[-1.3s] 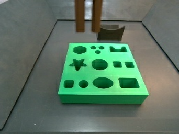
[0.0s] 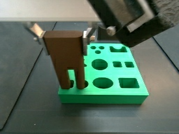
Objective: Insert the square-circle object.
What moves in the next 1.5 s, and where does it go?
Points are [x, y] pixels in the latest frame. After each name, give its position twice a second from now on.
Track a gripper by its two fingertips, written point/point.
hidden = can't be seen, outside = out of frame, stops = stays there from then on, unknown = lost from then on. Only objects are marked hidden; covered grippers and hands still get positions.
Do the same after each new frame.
brown square-circle peg: [67, 57] [70, 56] [72, 55] [71, 62]
robot gripper: [48, 55]/[85, 55] [51, 54]/[88, 53] [54, 53]/[91, 53] [55, 63]/[88, 64]

